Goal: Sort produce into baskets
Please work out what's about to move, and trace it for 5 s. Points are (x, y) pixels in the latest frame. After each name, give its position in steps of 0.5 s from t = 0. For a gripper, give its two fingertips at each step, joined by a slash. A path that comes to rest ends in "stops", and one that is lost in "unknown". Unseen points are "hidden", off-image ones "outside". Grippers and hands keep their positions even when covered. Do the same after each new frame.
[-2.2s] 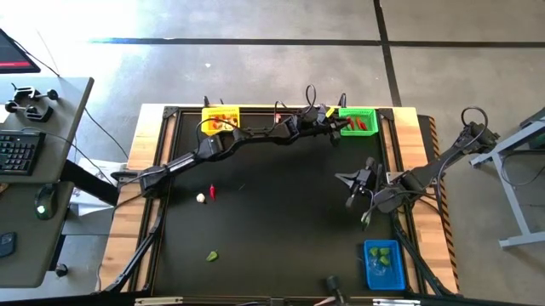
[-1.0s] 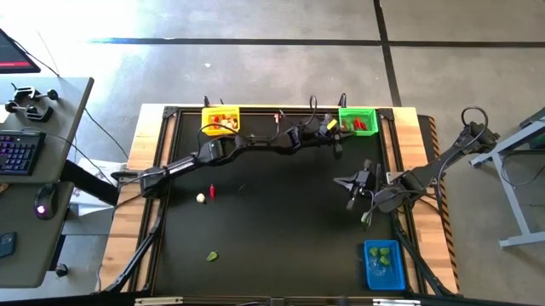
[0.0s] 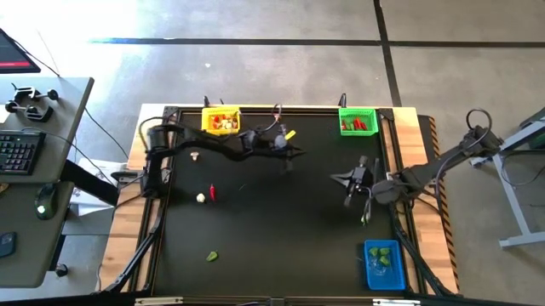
left gripper: (307, 151)/(307, 153) (272, 156)/(272, 158) (240, 170)/(239, 173) (209, 196)/(204, 199) (207, 198)/(197, 199) (206, 196)/(197, 197) (205, 195)/(197, 196) (207, 188)/(200, 189) (210, 180)/(204, 181) (213, 173)/(207, 173) (223, 133)/(218, 135)
right gripper: (330, 175)/(330, 177) (314, 170)/(314, 171) (303, 168)/(303, 170) (300, 170)/(300, 172) stops

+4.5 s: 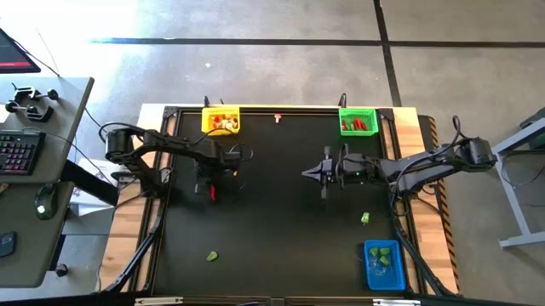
left gripper: (213, 173)/(207, 173) (223, 133)/(218, 135) (226, 123)/(222, 127) (227, 120)/(225, 126) (228, 117)/(228, 125) (240, 120)/(241, 129) (248, 138)/(249, 147) stops
right gripper: (301, 173)/(301, 174) (301, 173)/(301, 174) (303, 166)/(303, 167) (304, 157)/(305, 159) (306, 148)/(307, 150) (328, 167)/(328, 173) (353, 197)/(357, 204) (361, 210)/(366, 215) (361, 213)/(367, 216) (359, 216)/(364, 219) (370, 242)/(374, 246)

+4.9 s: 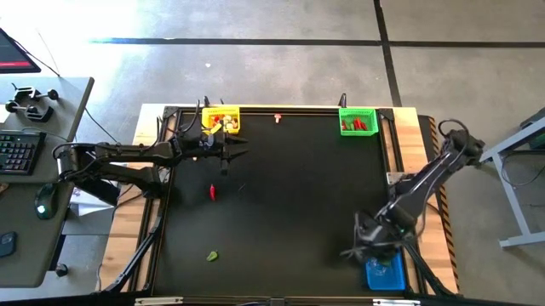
left gripper: (249, 141)/(250, 151) (250, 142)/(250, 150) (251, 142)/(251, 148) (252, 143)/(252, 146) (249, 133)/(249, 136) (248, 131)/(248, 133) (247, 130)/(247, 133) (247, 130)/(247, 133) (243, 129)/(243, 132) (239, 133)/(239, 136) (236, 145)/(238, 148)
right gripper: (373, 247)/(378, 251) (356, 222)/(360, 226) (339, 196)/(342, 200) (323, 170)/(324, 175) (297, 130)/(300, 135) (286, 120)/(291, 125) (279, 117)/(285, 122) (275, 116)/(280, 119) (257, 118)/(261, 121) (244, 119)/(247, 122) (239, 120)/(241, 124)

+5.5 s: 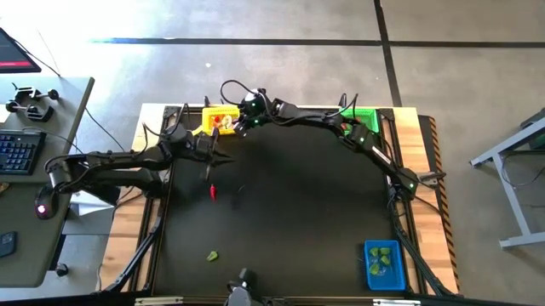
red chili pepper: (212, 192) (212, 192) (212, 192) (212, 192) hidden hidden hidden (244, 184) (271, 147) hidden hidden
left gripper: (233, 157)/(236, 161) (230, 167)/(229, 171) (227, 177)/(222, 182) (222, 185)/(214, 191) (219, 188)/(211, 193) (217, 191)/(209, 196) (219, 190)/(215, 193) (245, 182)/(243, 185) (271, 149)/(270, 153) (279, 145)/(278, 149) (282, 142)/(280, 148)
right gripper: (233, 121)/(235, 125) (232, 122)/(235, 127) (231, 124)/(234, 130) (246, 128)/(247, 130) (264, 131)/(265, 133) (282, 134)/(282, 136) (288, 137)/(289, 139) (284, 141)/(284, 144) (278, 138)/(278, 144) (273, 133)/(274, 142) (272, 133)/(272, 138)

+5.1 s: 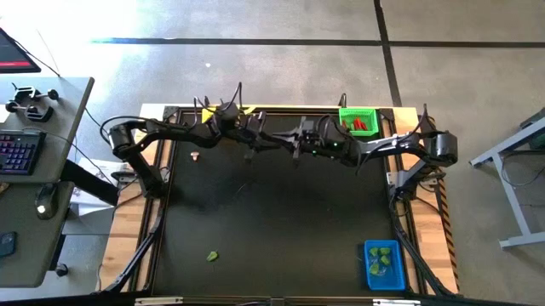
green leafy vegetable: (212, 256) (212, 256) (212, 256) (212, 256) (212, 256) (212, 256) (212, 256) (224, 249) (235, 243) (247, 236) (268, 219)
left gripper: (283, 142)/(280, 148) (280, 144)/(277, 156) (285, 162)/(282, 174) (281, 168)/(277, 180) (271, 175)/(268, 185) (230, 212)/(221, 219) (214, 247)/(204, 252) (225, 243)/(218, 247) (235, 238)/(232, 243) (246, 234)/(247, 239) (266, 217)/(266, 221)
right gripper: (272, 133)/(272, 137) (305, 105)/(306, 109) (345, 115)/(348, 118) (347, 121)/(352, 124) (346, 120)/(353, 125) (324, 128)/(327, 134) (307, 160)/(308, 167) (298, 174)/(298, 181) (288, 188)/(288, 194) (278, 202)/(278, 207) (274, 207)/(274, 217)

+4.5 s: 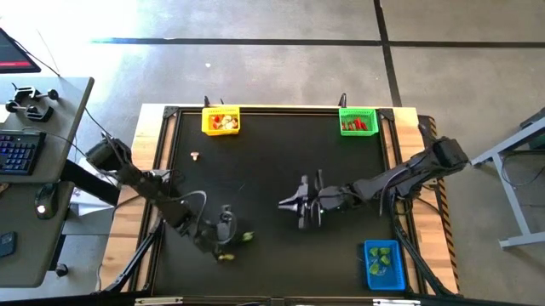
green leafy vegetable: (247, 236) (268, 219) (272, 214) (285, 218) (323, 246) (355, 269) (365, 259) (374, 252) stops
left gripper: (246, 234)/(247, 239) (266, 217)/(266, 221) (270, 211)/(270, 218) (265, 202)/(263, 213) (248, 189)/(245, 198) (225, 175)/(218, 182) (212, 164)/(204, 169) (201, 155)/(192, 159) (199, 155)/(190, 159) (197, 154)/(191, 158) (194, 153)/(190, 156)
right gripper: (278, 202)/(278, 207) (274, 207)/(274, 217) (273, 210)/(273, 214) (284, 215)/(285, 219) (321, 242)/(323, 245) (353, 266)/(357, 269) (363, 258)/(368, 262) (370, 252)/(377, 257) stops

